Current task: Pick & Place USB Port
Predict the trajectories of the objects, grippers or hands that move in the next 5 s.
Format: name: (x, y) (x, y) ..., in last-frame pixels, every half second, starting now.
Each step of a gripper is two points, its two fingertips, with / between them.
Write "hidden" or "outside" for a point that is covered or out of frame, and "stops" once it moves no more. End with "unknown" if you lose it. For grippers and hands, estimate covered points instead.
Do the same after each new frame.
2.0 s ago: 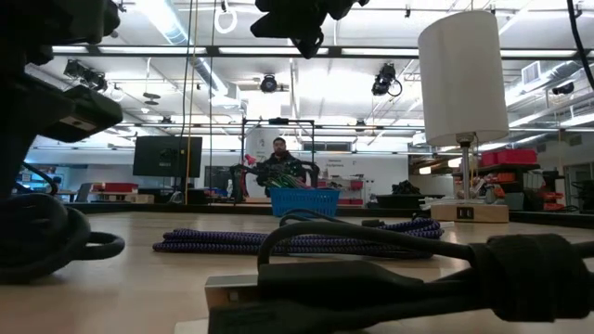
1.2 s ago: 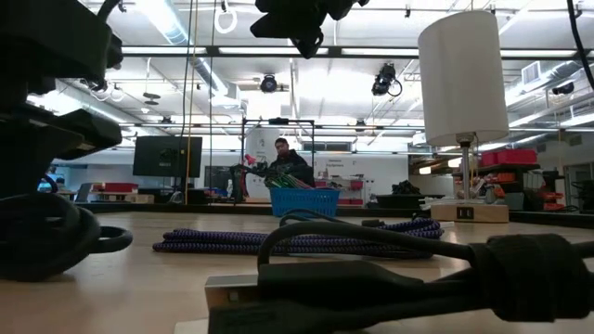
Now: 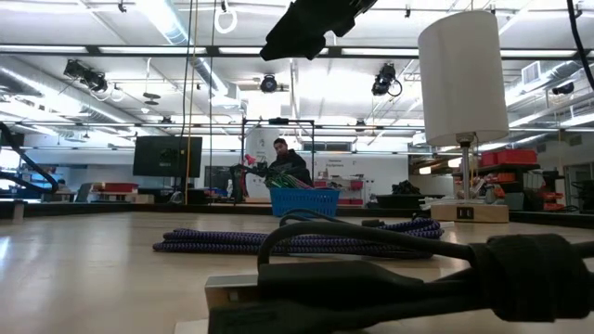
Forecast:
purple braided cable: (299, 240) (299, 240) (299, 240) (299, 240) (299, 240) (299, 240) (288, 232) (226, 197) hidden hidden hidden
robot's left gripper: outside outside outside outside (170, 99)/(156, 98) (215, 174)/(198, 183) (243, 234)/(230, 244) (178, 217)/(176, 218) (127, 19)/(126, 18) outside outside
robot's right gripper: (273, 45)/(267, 58) (272, 46)/(266, 58) (272, 46)/(266, 58) (273, 46)/(267, 60) (282, 52)/(277, 67) (282, 51)/(278, 67) (283, 51)/(278, 67) (284, 52)/(280, 68) (282, 50)/(278, 66) outside outside

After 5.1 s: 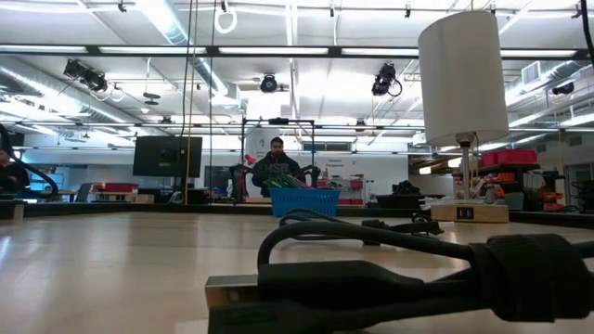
purple braided cable: hidden hidden (272, 63) (279, 111) (284, 155) (283, 169) (286, 172) (293, 174) (302, 181) (301, 181) (297, 179)
robot's right gripper: outside outside (263, 13)/(263, 13) (281, 89)/(281, 89) (282, 123)/(282, 123) (277, 142)/(277, 142) (284, 150)/(284, 150) (289, 155)/(289, 155) (296, 164)/(296, 164) (295, 165)/(299, 166) (289, 159)/(298, 161)

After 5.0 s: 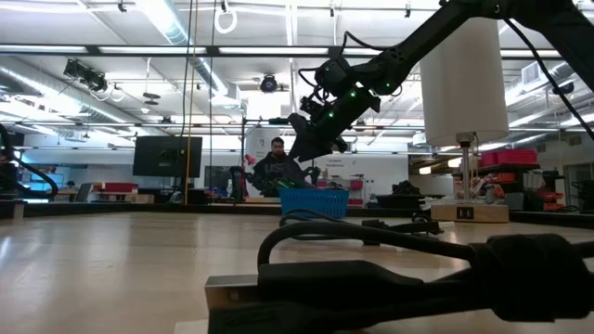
small black cable bundle: (418, 224) (418, 224) (418, 224) (418, 224) (418, 224) (418, 224) (417, 224) (416, 224) (411, 224) (407, 222) (386, 173)
robot's right gripper: (289, 159)/(298, 161) (285, 153)/(296, 157) (271, 148)/(279, 157) (274, 130)/(273, 151) (372, 186)/(366, 185) (398, 187)/(412, 179) (413, 204)/(434, 194) (428, 240)/(450, 231) (408, 240)/(427, 236) (415, 248)/(421, 247) (396, 181)/(396, 181)

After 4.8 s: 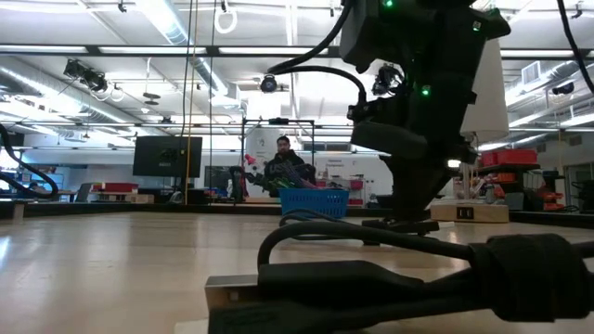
small black cable bundle: (406, 219) (357, 105) hidden hidden hidden hidden hidden hidden hidden hidden hidden
robot's right gripper: (414, 233)/(415, 233) (364, 101)/(364, 101) outside outside outside outside outside outside outside outside outside

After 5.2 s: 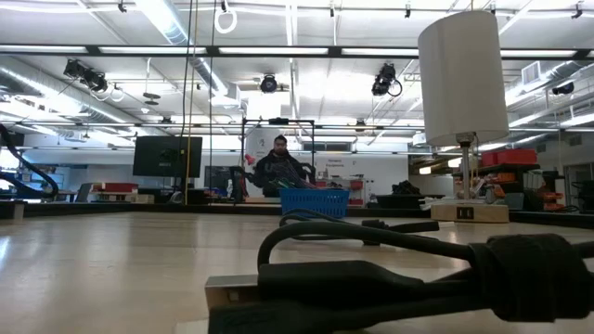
robot's right gripper: outside outside outside outside (365, 33)/(364, 50) (381, 162)/(378, 165) (389, 231)/(384, 224) (379, 227)/(379, 227) (340, 77)/(340, 77) outside outside

